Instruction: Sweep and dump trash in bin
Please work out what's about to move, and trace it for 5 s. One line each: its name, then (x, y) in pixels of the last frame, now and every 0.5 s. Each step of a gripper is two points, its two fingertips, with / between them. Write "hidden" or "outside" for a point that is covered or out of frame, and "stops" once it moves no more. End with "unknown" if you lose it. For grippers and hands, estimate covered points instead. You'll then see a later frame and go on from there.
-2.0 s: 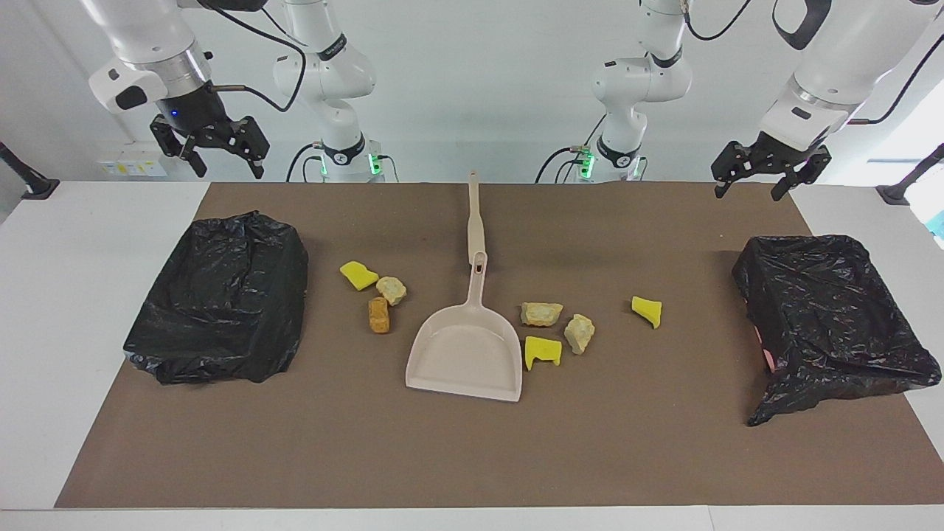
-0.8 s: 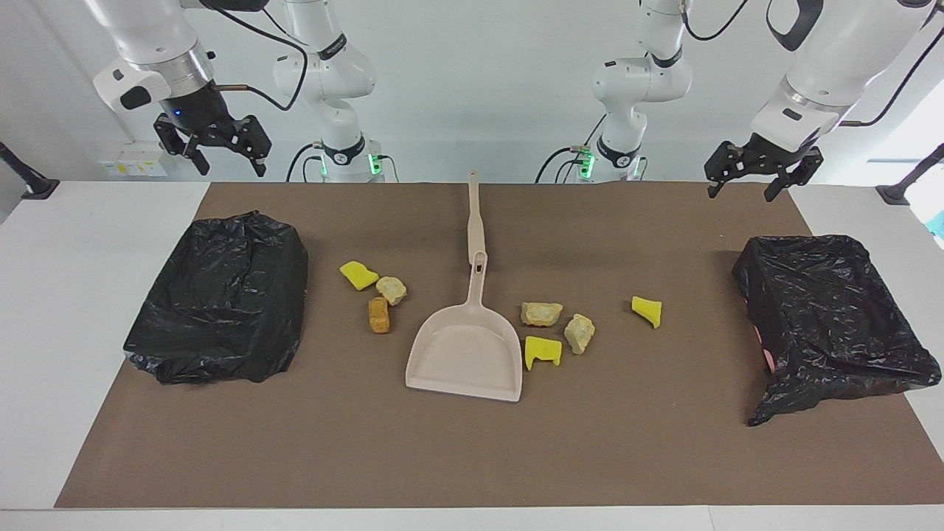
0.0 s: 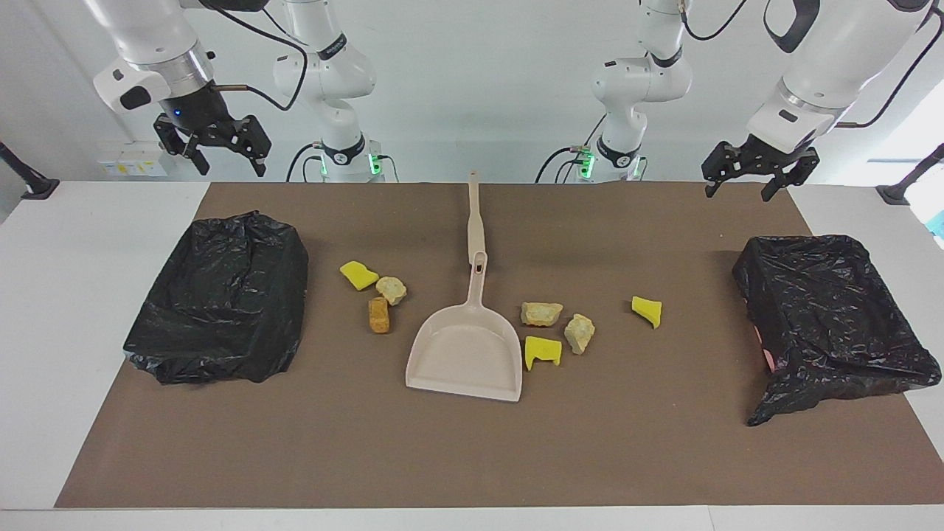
beige hand brush: (475, 226) (475, 226) (475, 226) (475, 226) (475, 226) (475, 226) (475, 226) (475, 226) (476, 228) (485, 231) (530, 248)
robot's left gripper: (712, 193)/(765, 196) (712, 193)/(764, 196) (693, 196)/(742, 202) (605, 209)/(651, 218) (522, 200)/(562, 212) (468, 195)/(503, 202) (454, 196)/(489, 200) (460, 203)/(493, 205) (468, 205)/(484, 206) (478, 206)/(487, 206) (517, 220)/(527, 219)

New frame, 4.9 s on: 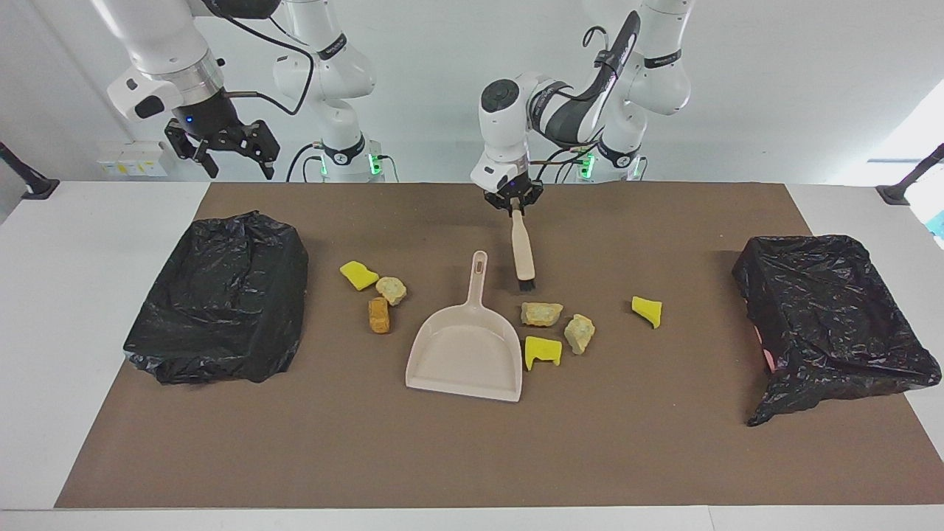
beige dustpan: (466, 344) (466, 344) (466, 344) (466, 344) (466, 344) (463, 343) (457, 342) (448, 329) (463, 320) stops
beige hand brush: (521, 243) (586, 276) (656, 294) (680, 299) (651, 304) (641, 306) (647, 308) (659, 305) (653, 307) (617, 310) (564, 301)
oblong tan bread piece: (541, 313) (541, 313) (541, 313) (541, 313) (541, 313) (541, 313) (541, 313) (541, 313) (541, 313) (541, 313) (498, 299)
pale bread chunk: (580, 333) (580, 333) (580, 333) (580, 333) (580, 333) (580, 333) (580, 333) (580, 333) (580, 333) (575, 331) (525, 317)
notched yellow sponge piece: (543, 351) (543, 351) (543, 351) (543, 351) (543, 351) (543, 351) (543, 351) (543, 351) (543, 351) (543, 351) (522, 347)
small yellow sponge piece: (646, 310) (646, 310) (646, 310) (646, 310) (626, 317) (618, 321) (618, 322) (618, 322) (618, 322) (590, 316) (541, 303)
robot's left gripper: (512, 216)/(521, 215) (563, 248)/(573, 244) (624, 266)/(634, 261) (650, 267)/(660, 263) (628, 270)/(638, 268) (621, 272)/(631, 271) (629, 274)/(640, 272) (640, 273)/(651, 271) (636, 273)/(647, 272) (605, 277)/(615, 277) (560, 270)/(570, 271)
robot's right gripper: (218, 174)/(269, 176) (301, 209)/(350, 215) (407, 271)/(449, 279) (461, 277)/(501, 284) (459, 279)/(493, 284) (468, 284)/(481, 285) (417, 281)/(430, 275) (380, 303)/(387, 291) (397, 302)/(402, 290) (405, 299)/(409, 288) (405, 299)/(410, 288)

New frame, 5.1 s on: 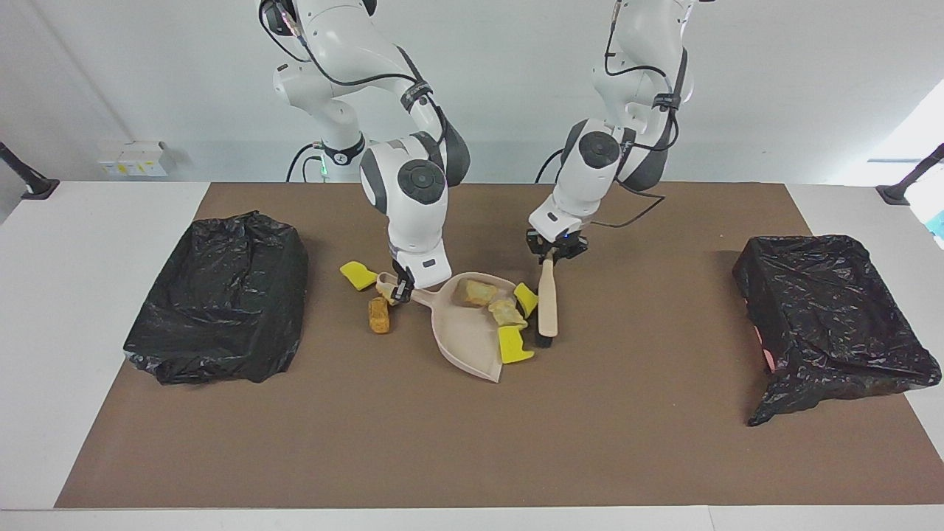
beige dustpan: (470, 322) (470, 322) (469, 324) (460, 332) (419, 338) (300, 297) (217, 261) (200, 245) (190, 245) (176, 244) (171, 238)
beige hand brush: (547, 296) (499, 276) (544, 288) (578, 291) (562, 274) (513, 242) (503, 233) stops
oblong tan bread piece: (481, 294) (450, 305) (450, 308) (443, 314) (400, 316) (285, 274) (199, 241) (194, 234) (213, 252) (225, 270) (225, 273)
pale bread chunk: (506, 311) (470, 302) (476, 305) (475, 311) (441, 317) (329, 275) (245, 240) (234, 228) (235, 234) (227, 242) (236, 254)
notched yellow sponge piece: (513, 345) (479, 344) (476, 348) (466, 357) (417, 364) (299, 319) (219, 279) (217, 265) (235, 274) (249, 287) (251, 286)
small yellow sponge piece: (525, 298) (485, 289) (499, 295) (499, 305) (469, 313) (362, 270) (276, 235) (262, 222) (260, 228) (256, 236) (262, 245)
robot's left gripper: (540, 262)/(550, 264) (498, 243)/(508, 246) (535, 252)/(545, 253) (563, 256)/(573, 255) (545, 240)/(555, 239) (496, 212)/(506, 211) (492, 212)/(511, 210) (519, 247)/(553, 239) (569, 298)/(609, 295) (619, 297)/(664, 298) (678, 255)/(726, 260)
robot's right gripper: (405, 299)/(410, 288) (405, 299)/(410, 288) (405, 299)/(410, 288) (397, 301)/(404, 290) (349, 294)/(359, 283) (232, 249)/(246, 239) (117, 215)/(131, 204) (124, 206)/(135, 195) (108, 210)/(118, 199) (93, 211)/(101, 199) (90, 206)/(96, 193)

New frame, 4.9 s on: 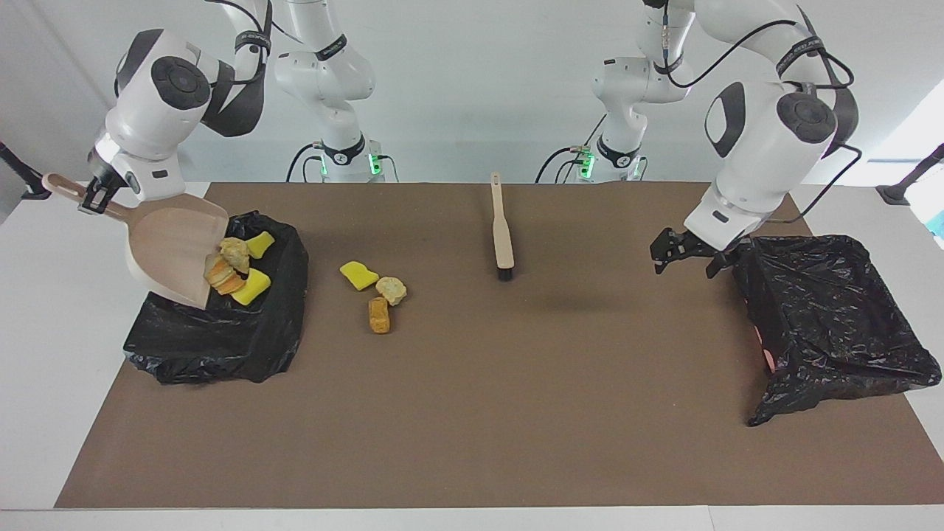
beige dustpan: (170, 243) (176, 226) (206, 202) (298, 211) (379, 268) (468, 348) (492, 368) (506, 375) stops
robot's left gripper: (662, 270)/(709, 273) (702, 228)/(752, 231) (712, 199)/(763, 203) (713, 198)/(765, 201) (713, 198)/(764, 201) (713, 197)/(764, 200) (713, 197)/(764, 200) (713, 197)/(764, 200) (713, 197)/(765, 200) (707, 204)/(759, 208) (647, 233)/(697, 240)
robot's right gripper: (85, 209)/(92, 196) (98, 187)/(105, 173) (104, 143)/(113, 130) (233, 152)/(246, 144) (340, 198)/(355, 195) (453, 275)/(468, 274) (493, 302)/(508, 302) (492, 305)/(507, 305) (487, 305)/(515, 304) (461, 259)/(505, 258) (474, 213)/(515, 208)

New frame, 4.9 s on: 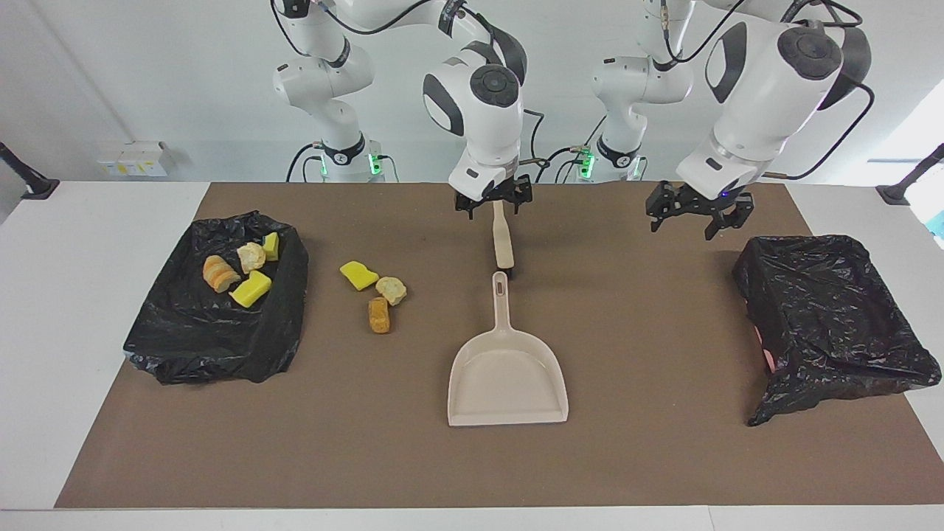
beige hand brush: (501, 232) (501, 232) (501, 232) hidden hidden (464, 225) (398, 227) (334, 257) (342, 270) (379, 268) (372, 261)
small yellow sponge piece: (358, 274) (358, 274) (358, 274) (358, 274) (358, 274) (358, 274) (358, 274) (358, 274) (358, 274) (393, 272) (403, 273)
small pale bread chunk: (391, 289) (391, 289) (391, 289) (391, 289) (391, 289) (391, 289) (391, 289) (391, 289) (391, 289) (418, 291) (426, 294)
orange-brown bread roll: (379, 314) (379, 314) (379, 314) (379, 314) (379, 314) (379, 314) (379, 314) (379, 314) (379, 314) (406, 318) (420, 320)
robot's left gripper: (656, 229)/(706, 236) (596, 256)/(644, 263) (523, 289)/(568, 293) (485, 297)/(526, 298) (489, 307)/(512, 307) (495, 308)/(508, 307) (495, 307)/(510, 307) (496, 307)/(510, 307) (497, 307)/(510, 307) (516, 309)/(530, 312) (560, 298)/(571, 307)
robot's right gripper: (472, 216)/(513, 212) (476, 206)/(512, 200) (479, 202)/(513, 196) (482, 202)/(504, 198) (487, 203)/(496, 202) (456, 188)/(467, 188) (393, 184)/(404, 185) (331, 215)/(342, 216) (340, 228)/(350, 228) (379, 228)/(389, 228) (371, 217)/(382, 217)

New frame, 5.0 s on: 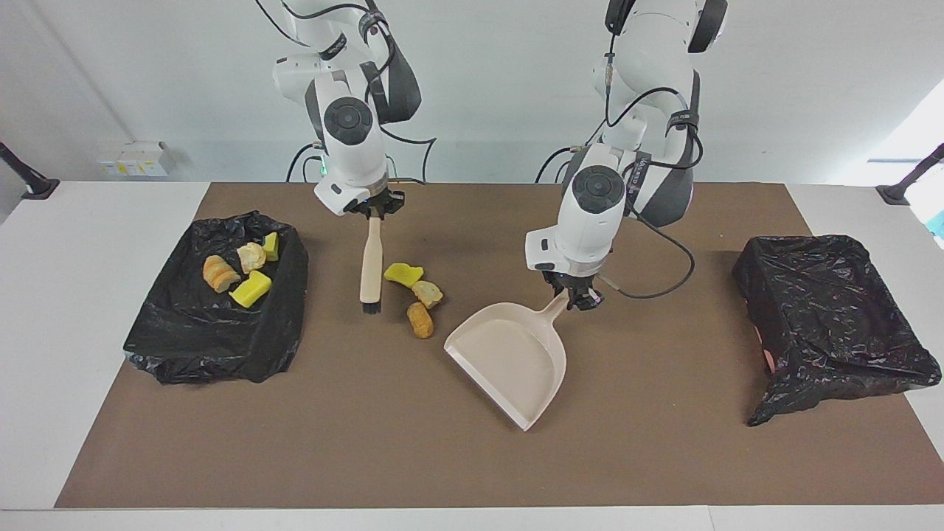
beige dustpan: (513, 355) (517, 335) (504, 309) (488, 292) (483, 289) (487, 296) (490, 299) (489, 293) (488, 291) (503, 295) (536, 296)
beige hand brush: (372, 261) (363, 263) (378, 268) (417, 271) (442, 258) (402, 254) (399, 274) (433, 281) (458, 273) (435, 247) (436, 217)
small yellow sponge piece: (403, 273) (403, 273) (413, 270) (438, 263) (455, 262) (456, 269) (459, 271) (460, 266) (459, 263) (471, 268) (507, 266)
small pale bread chunk: (426, 294) (426, 294) (431, 293) (450, 289) (461, 286) (461, 295) (465, 298) (466, 292) hidden (488, 301) (519, 300)
orange-brown bread roll: (420, 320) (420, 320) (420, 320) (436, 318) (455, 317) (449, 327) (449, 330) (466, 324) (475, 321) (492, 327) (526, 334)
robot's left gripper: (560, 298)/(571, 307) (587, 295)/(593, 307) (568, 289)/(571, 300) (549, 274)/(551, 284) (546, 274)/(548, 285) (545, 277)/(548, 287) (552, 281)/(556, 292) (550, 273)/(553, 284) (548, 272)/(551, 283) (566, 280)/(569, 291) (605, 291)/(609, 303)
robot's right gripper: (371, 217)/(382, 217) (354, 212)/(365, 213) (371, 231)/(382, 232) (417, 231)/(427, 231) (444, 215)/(454, 214) (397, 199)/(408, 199) (384, 238)/(395, 237) (422, 239)/(432, 237) (454, 233)/(465, 231) (423, 201)/(434, 199) (422, 167)/(433, 167)

